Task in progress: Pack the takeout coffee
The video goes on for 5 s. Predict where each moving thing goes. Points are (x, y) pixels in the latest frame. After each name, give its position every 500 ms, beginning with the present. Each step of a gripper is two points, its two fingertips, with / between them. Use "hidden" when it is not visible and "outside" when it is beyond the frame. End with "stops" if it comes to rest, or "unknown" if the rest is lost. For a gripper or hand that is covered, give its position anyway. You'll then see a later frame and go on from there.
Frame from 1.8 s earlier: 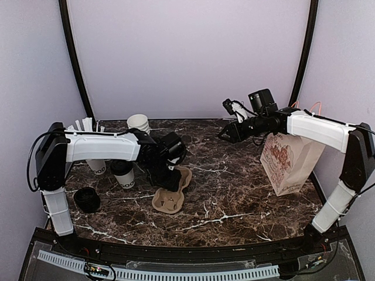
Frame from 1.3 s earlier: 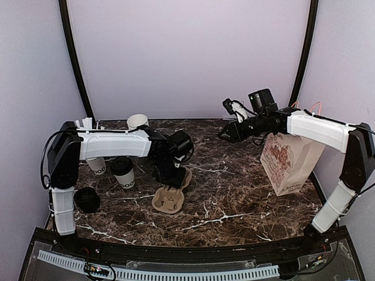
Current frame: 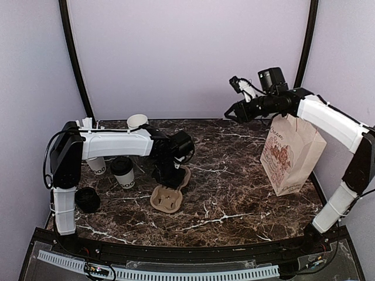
brown cardboard cup carrier: (171, 189) (175, 180) (179, 173) (179, 171) (179, 169) (176, 157) (169, 129) (160, 104) (161, 89) (183, 85) (203, 105)
printed paper bag with orange handles: (291, 153) (292, 153) (293, 153) (294, 153) (294, 153) (289, 151) (259, 146) (233, 156) (225, 162) stops
robot's left gripper: (170, 186)/(176, 188) (173, 174)/(178, 176) (180, 171)/(185, 173) (180, 167)/(185, 169) (179, 166)/(184, 169) (177, 158)/(182, 161) (170, 132)/(175, 135) (158, 101)/(162, 105) (158, 86)/(161, 89) (180, 83)/(183, 87) (212, 86)/(215, 91)
robot's right gripper: (227, 115)/(235, 110) (306, 88)/(319, 86) (307, 116)/(320, 116) (303, 120)/(313, 122) (307, 122)/(312, 123) (310, 121)/(310, 121) (272, 108)/(273, 108) (223, 131)/(223, 130) (213, 133)/(215, 126) (225, 117)/(230, 105) (245, 127)/(250, 115)

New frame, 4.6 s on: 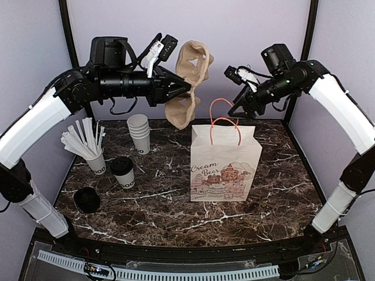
brown cardboard cup carrier: (189, 85) (207, 111) (214, 122) (214, 122) (214, 121) (210, 109) (181, 104) (155, 155) (156, 202) (163, 211) (166, 214)
robot's left gripper: (186, 83)/(190, 88) (216, 86)/(219, 91) (207, 84)/(216, 92) (182, 93)/(194, 96) (180, 118)/(186, 115) (182, 117)/(183, 117) (149, 83)/(150, 82) (125, 165)/(126, 165) (131, 203)/(132, 202) (132, 191)/(141, 189) (156, 191)/(161, 201)
robot's right gripper: (230, 114)/(235, 103) (246, 131)/(251, 119) (245, 133)/(250, 121) (245, 133)/(250, 120) (246, 132)/(251, 119) (246, 131)/(252, 118) (256, 120)/(262, 107) (258, 119)/(265, 106) (255, 120)/(261, 108) (252, 120)/(258, 109) (251, 120)/(258, 109)

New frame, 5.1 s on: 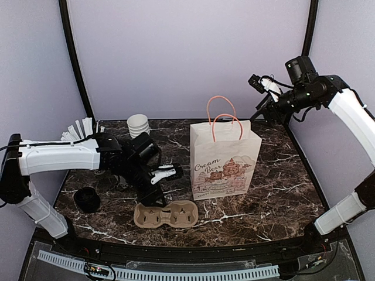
brown cardboard cup carrier: (166, 214) (166, 214) (166, 211) (168, 208) (169, 206) (167, 207) (165, 207) (164, 207) (164, 207) (162, 205) (161, 197)
robot's left gripper: (161, 194)/(165, 206) (166, 207)/(168, 219) (166, 208)/(167, 215) (169, 204)/(170, 210) (171, 204)/(172, 211) (164, 204)/(168, 215) (165, 203)/(167, 209) (165, 197)/(169, 205) (162, 205)/(166, 211) (163, 205)/(165, 210) (160, 195)/(163, 199)
robot's right gripper: (251, 120)/(258, 109) (251, 120)/(258, 109) (251, 122)/(258, 110) (251, 117)/(258, 106) (244, 103)/(251, 93) (246, 107)/(252, 97) (245, 108)/(252, 98) (245, 107)/(251, 97) (245, 107)/(251, 97) (245, 107)/(251, 97) (238, 105)/(242, 94)

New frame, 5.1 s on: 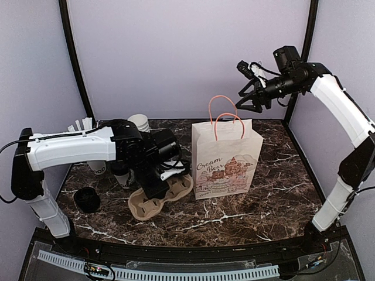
brown cardboard cup carrier: (161, 196) (161, 164) (173, 134) (199, 111) (218, 96) (218, 112) (218, 128) (216, 146) (211, 163) (208, 170) (207, 173)
printed paper bag with orange handles: (226, 159) (226, 158) (224, 160) (220, 165) (217, 170) (216, 174) (215, 179) (214, 183) (214, 185) (210, 188) (209, 190)
robot's left gripper: (160, 193)/(163, 197) (159, 166)/(162, 171) (164, 119)/(167, 123) (196, 78)/(198, 82) (215, 94)/(216, 98) (215, 89)/(215, 93) (218, 121)/(218, 125) (213, 150)/(213, 153) (206, 166)/(207, 170) (204, 177)/(205, 181) (204, 183)/(206, 188)
robot's right gripper: (236, 107)/(240, 95) (226, 122)/(226, 113) (226, 121)/(226, 120) (220, 129)/(220, 128) (220, 138)/(220, 137) (220, 143)/(220, 142) (221, 144)/(220, 144) (220, 143)/(220, 143) (221, 144)/(220, 140) (231, 144)/(230, 131) (237, 152)/(236, 138)

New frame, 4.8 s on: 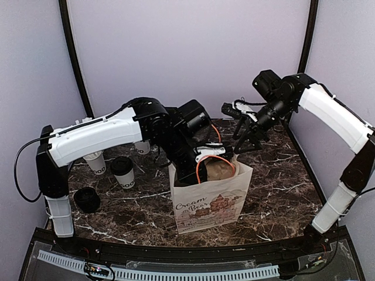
brown cardboard cup carrier: (207, 173) (207, 173) (203, 177) (199, 182) (196, 182) hidden hidden hidden hidden hidden hidden
printed paper bag with orange handles: (209, 190) (209, 190) (204, 194) (201, 196) (198, 196) (195, 197) (195, 196) (192, 196) (193, 194) stops
robot's left gripper: (204, 183)/(205, 187) (204, 181)/(206, 185) (201, 181)/(203, 185) (196, 185)/(198, 190) (193, 188)/(194, 192) (195, 200)/(196, 204) (192, 209)/(194, 213) (189, 217)/(192, 223) (189, 199)/(196, 213) (194, 174)/(203, 189) (162, 119)/(176, 135)
robot's right gripper: (236, 152)/(235, 139) (237, 150)/(237, 136) (225, 148)/(227, 135) (222, 156)/(225, 141) (231, 156)/(234, 136) (230, 151)/(232, 131) (230, 148)/(232, 127) (235, 142)/(238, 121) stops

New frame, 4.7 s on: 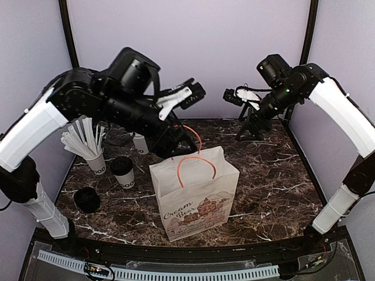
brown cardboard cup carrier: hidden hidden hidden hidden (206, 168) (214, 173) hidden (208, 165) hidden hidden hidden
printed paper bag with orange handles: (195, 193) (195, 194) (196, 194) (200, 180) (210, 163) (218, 177) (217, 185) (213, 158) (208, 154) (203, 151) (202, 150)
robot's left gripper: (185, 133)/(196, 150) (167, 141)/(181, 154) (173, 156)/(180, 162) (185, 149)/(186, 149) (201, 141)/(201, 142) (216, 166)/(216, 167) (214, 175)/(214, 176) (201, 133)/(203, 136) (193, 113)/(202, 124) (163, 91)/(184, 106) (118, 145)/(141, 153)
robot's right gripper: (237, 139)/(241, 120) (236, 140)/(239, 122) (237, 145)/(240, 127) (242, 135)/(248, 119) (251, 129)/(261, 115) (254, 130)/(265, 117) (255, 131)/(266, 118) (255, 130)/(266, 117) (254, 131)/(264, 118) (251, 133)/(259, 120) (248, 130)/(253, 116)

